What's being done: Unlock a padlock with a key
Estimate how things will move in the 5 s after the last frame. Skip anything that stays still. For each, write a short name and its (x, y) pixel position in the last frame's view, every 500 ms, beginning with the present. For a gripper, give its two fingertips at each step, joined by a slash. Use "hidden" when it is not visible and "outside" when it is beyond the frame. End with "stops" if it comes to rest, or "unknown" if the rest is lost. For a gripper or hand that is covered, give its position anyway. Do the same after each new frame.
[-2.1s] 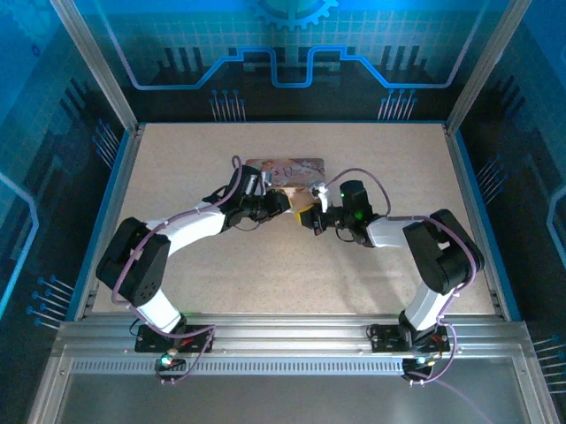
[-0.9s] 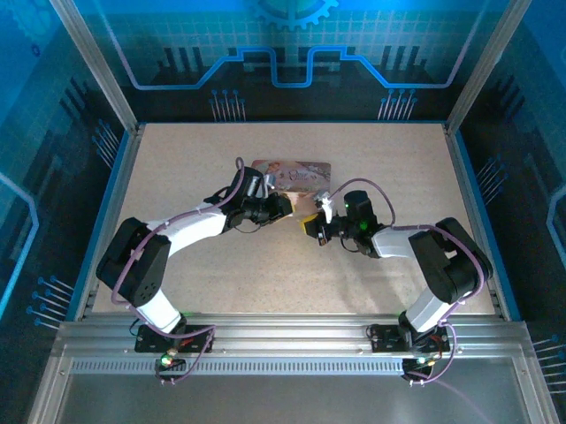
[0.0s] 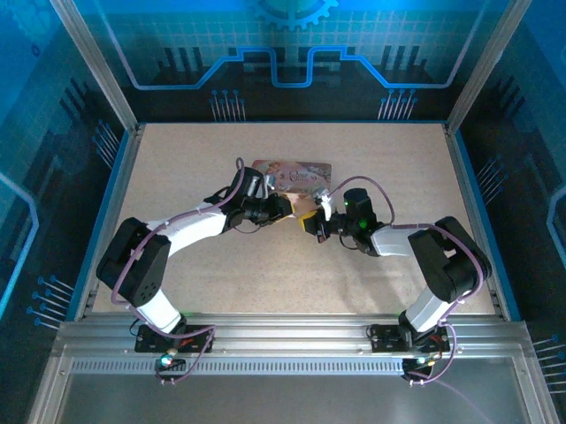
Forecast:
robot's right gripper: (301, 219)/(301, 219) (299, 219)/(299, 219) (299, 218)/(299, 218) (300, 218)/(300, 218) (300, 217)/(300, 217) (298, 216)/(298, 216) (297, 215)/(297, 215) (297, 214)/(298, 214) stops

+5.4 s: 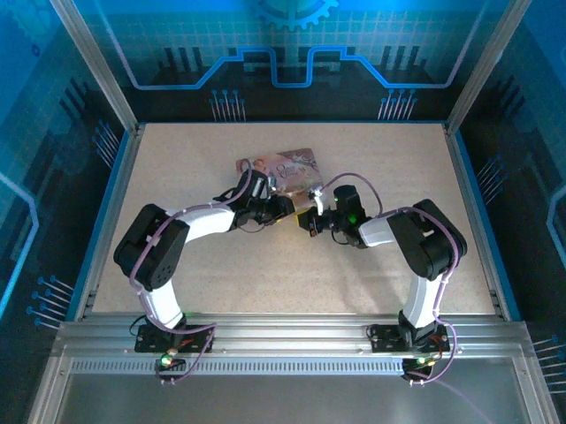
robot's left gripper: (289, 211)/(295, 208) (282, 213)/(293, 207) (267, 222)/(278, 214) (275, 221)/(285, 213) (281, 221)/(288, 214) (285, 216)/(290, 209) (284, 216)/(291, 208) (284, 220)/(291, 212) (285, 217)/(292, 209) (286, 213)/(287, 212) (286, 212)/(287, 212)
robot's right gripper: (296, 215)/(296, 215) (297, 222)/(298, 222) (297, 224)/(297, 224) (293, 228)/(293, 228) (291, 228)/(291, 228) (291, 225)/(292, 225) (291, 225)/(291, 225) (291, 225)/(291, 225) (289, 224)/(289, 224) (289, 221)/(289, 221) (295, 224)/(301, 227)

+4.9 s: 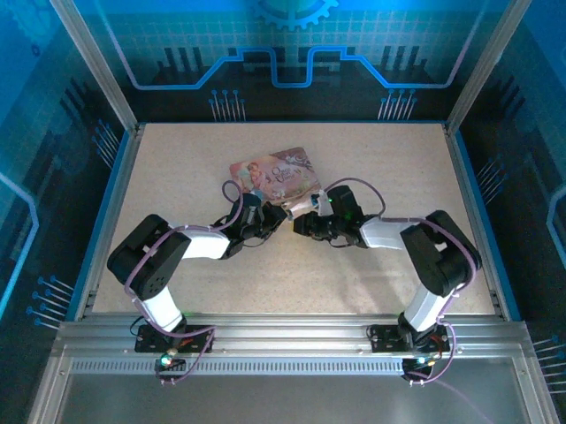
robot's right gripper: (292, 226)/(298, 228) (305, 213)/(318, 207) (306, 231)/(316, 211) (297, 227)/(302, 213) (296, 222)/(299, 212) (293, 220)/(297, 211) (291, 216)/(294, 210) (292, 212)/(293, 211) stops

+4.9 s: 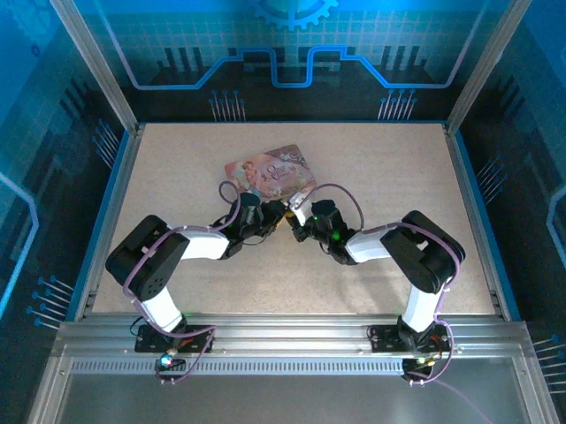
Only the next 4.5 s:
small metal key: hidden (286, 214) (287, 216) (289, 218) (293, 217) (299, 216) (299, 216) (279, 217) (279, 217) (282, 214)
robot's left gripper: (284, 211)/(287, 206) (267, 214)/(274, 204) (237, 206)/(248, 195) (254, 219)/(266, 209) (241, 212)/(255, 200) (227, 206)/(239, 192) (235, 202)/(247, 188) (240, 201)/(250, 190) (240, 201)/(250, 190) (244, 206)/(254, 196)
robot's right gripper: (290, 211)/(290, 211) (287, 212)/(287, 212) (289, 215)/(289, 215) (292, 220)/(292, 220) (293, 221)/(293, 221) (299, 218)/(299, 218) (299, 221)/(299, 221) (302, 226)/(307, 226) (303, 195)/(313, 195) (297, 178)/(310, 179)

